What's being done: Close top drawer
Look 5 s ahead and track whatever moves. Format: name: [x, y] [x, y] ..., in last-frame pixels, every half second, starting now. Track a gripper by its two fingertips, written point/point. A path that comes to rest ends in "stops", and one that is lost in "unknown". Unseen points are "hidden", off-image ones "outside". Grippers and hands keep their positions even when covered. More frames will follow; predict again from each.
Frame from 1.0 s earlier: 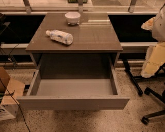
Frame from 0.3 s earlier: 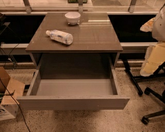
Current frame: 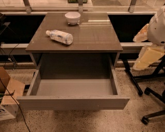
grey top drawer: [74, 83] [74, 83] [74, 83] [74, 83] [74, 83] [74, 83] [74, 83] [74, 83] [74, 82] [74, 80] [75, 77]
robot gripper with yellow fingers: [134, 40]/[135, 68] [125, 59]/[127, 69] [122, 76]/[123, 81] [120, 84]/[122, 89] [119, 87]/[121, 92] [116, 92]/[118, 97] [113, 100]/[114, 104] [111, 103]/[113, 107] [110, 103]/[112, 107] [109, 101]/[111, 105] [108, 99]/[110, 103]

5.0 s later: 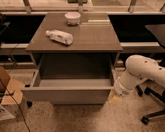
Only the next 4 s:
grey top drawer: [75, 77] [75, 74] [75, 74] [75, 73] [75, 71] [75, 68] [75, 66] [75, 64] [75, 63]
robot gripper with yellow fingers: [108, 99]/[110, 103] [105, 95]/[107, 99] [104, 95]/[106, 98] [100, 90]/[101, 93] [98, 87]/[100, 90] [96, 82]/[97, 86] [94, 80]/[96, 83] [93, 75]/[94, 80] [91, 70]/[92, 80]

